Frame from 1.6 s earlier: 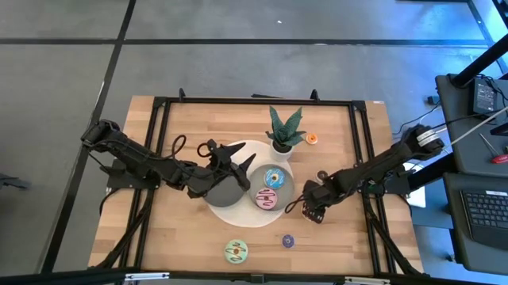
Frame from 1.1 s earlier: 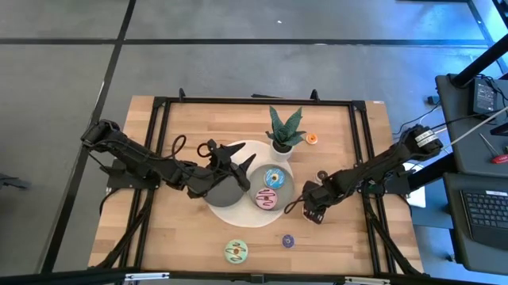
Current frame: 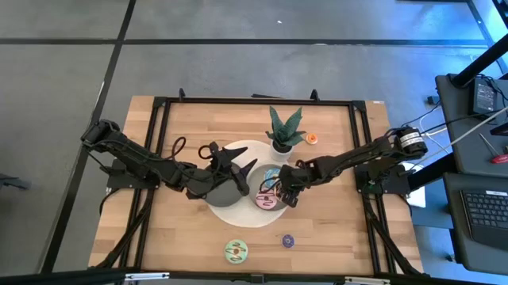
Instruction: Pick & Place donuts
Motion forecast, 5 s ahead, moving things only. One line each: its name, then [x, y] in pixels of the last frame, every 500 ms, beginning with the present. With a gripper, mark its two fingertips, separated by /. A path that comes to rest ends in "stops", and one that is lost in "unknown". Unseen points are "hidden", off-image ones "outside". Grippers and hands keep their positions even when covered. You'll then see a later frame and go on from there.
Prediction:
small brown swirl pastry: hidden hidden hidden hidden hidden hidden hidden hidden hidden [306, 165] [282, 146]
robot's left gripper: [248, 148]/[257, 159] [248, 148]/[257, 158] [248, 148]/[257, 158] [248, 148]/[257, 159] [254, 161]/[260, 173] [256, 165]/[261, 177] [256, 165]/[261, 177] [256, 165]/[261, 177] [256, 165]/[261, 177] [257, 168]/[262, 180] [258, 160]/[264, 170]
robot's right gripper: [285, 189]/[286, 186] [283, 191]/[285, 186] [283, 192]/[287, 184] [301, 187]/[305, 179] [321, 174]/[327, 167] [322, 177]/[329, 171] [322, 176]/[329, 172] [322, 176]/[325, 174] [323, 176]/[324, 174] [313, 170]/[314, 169] [279, 140]/[280, 138]

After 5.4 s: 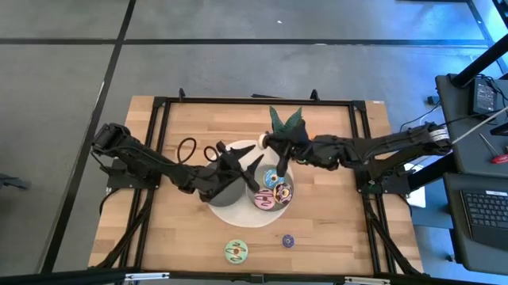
small brown swirl pastry: [264, 141] [262, 141] [261, 142] [260, 143] [255, 148] [244, 160] [234, 172] [230, 178] stops
robot's left gripper: [256, 146]/[264, 154] [257, 144]/[263, 151] [259, 145]/[263, 149] [260, 147]/[261, 148] [253, 150]/[253, 150] [239, 181]/[239, 181] [227, 187]/[227, 187] [230, 183]/[230, 184] stops
robot's right gripper: [264, 139]/[265, 137] [263, 139]/[264, 137] [263, 141]/[264, 139] [262, 143]/[263, 141] [275, 144]/[278, 134] [289, 141]/[292, 130] [280, 148]/[283, 138] stops

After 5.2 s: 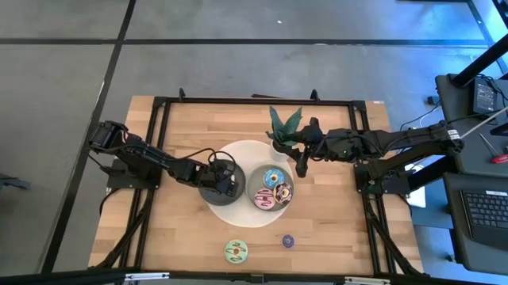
small brown swirl pastry: [232, 180] [237, 184] [237, 184] [237, 184] [237, 184] [237, 184] [237, 184] [237, 178] [234, 170] stops
robot's left gripper: [229, 185]/[233, 186] [228, 186]/[234, 188] [228, 185]/[235, 187] [228, 184]/[235, 185] [229, 182]/[234, 183] [232, 184]/[235, 184] [233, 184]/[234, 184] [234, 177]/[234, 177] [233, 171]/[233, 172] [231, 166]/[231, 166] [234, 166]/[234, 166]

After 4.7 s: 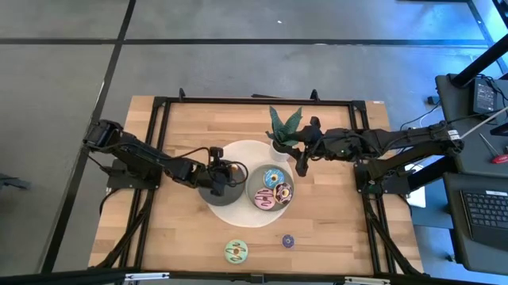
robot's left gripper: [231, 166]/[231, 167] [234, 167]/[234, 168] [232, 169]/[232, 169] [231, 170]/[231, 171] [232, 177]/[232, 178] [232, 181]/[232, 185] [238, 187]/[238, 191] [240, 206]/[240, 210] [237, 229]/[237, 236] [235, 235]/[233, 246] [238, 238]/[237, 249]
robot's right gripper: [280, 148]/[284, 138] [280, 147]/[284, 137] [280, 147]/[284, 137] [280, 147]/[284, 137] [280, 147]/[284, 137] [280, 147]/[284, 137] [287, 151]/[292, 142] [289, 152]/[293, 143] [289, 152]/[294, 143] [290, 155]/[295, 146] [290, 157]/[295, 149]

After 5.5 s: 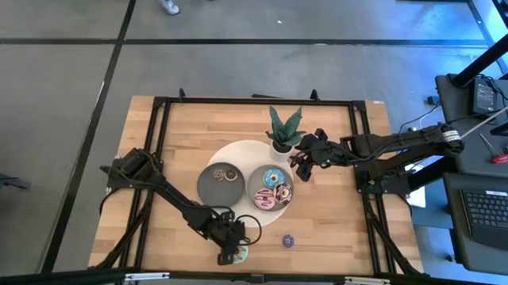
green frosted donut: [236, 252] [236, 251] [238, 236] [248, 211] [259, 187] [260, 182] stops
robot's left gripper: [238, 238]/[238, 249] [238, 240]/[238, 247] [240, 228]/[240, 231] [257, 188]/[258, 190] [260, 182]/[260, 184] [260, 174]/[260, 177] [261, 170]/[263, 177] [262, 170]/[263, 178] [263, 164]/[265, 172] [262, 154]/[265, 162] [262, 157]/[265, 166]
robot's right gripper: [290, 157]/[295, 149] [289, 157]/[293, 148] [287, 158]/[292, 150] [290, 154]/[295, 145] [295, 150]/[299, 141] [295, 150]/[299, 142] [295, 150]/[299, 142] [295, 150]/[299, 142] [295, 150]/[299, 142] [316, 137]/[324, 133] [320, 132]/[328, 130]

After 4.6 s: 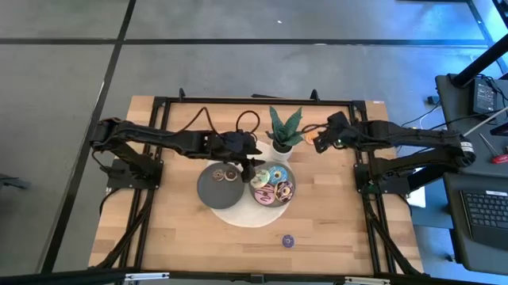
small orange pastry: [311, 139] [311, 139] hidden hidden [311, 139] [317, 133] [288, 136] [264, 149] [256, 155] stops
robot's left gripper: [262, 154]/[265, 162] [262, 157]/[265, 166] [262, 157]/[264, 166] [261, 158]/[264, 166] [261, 158]/[264, 166] [256, 159]/[259, 168] [251, 164]/[254, 173] [250, 167]/[253, 175] [249, 159]/[253, 166] [251, 157]/[255, 163] [253, 158]/[255, 162]
robot's right gripper: [318, 133]/[326, 129] [318, 130]/[326, 129] [314, 135]/[322, 133] [313, 139]/[319, 137] [319, 138]/[320, 138] [317, 133]/[317, 133] [288, 136]/[289, 135] [260, 150]/[260, 149] [255, 155]/[256, 154] stops

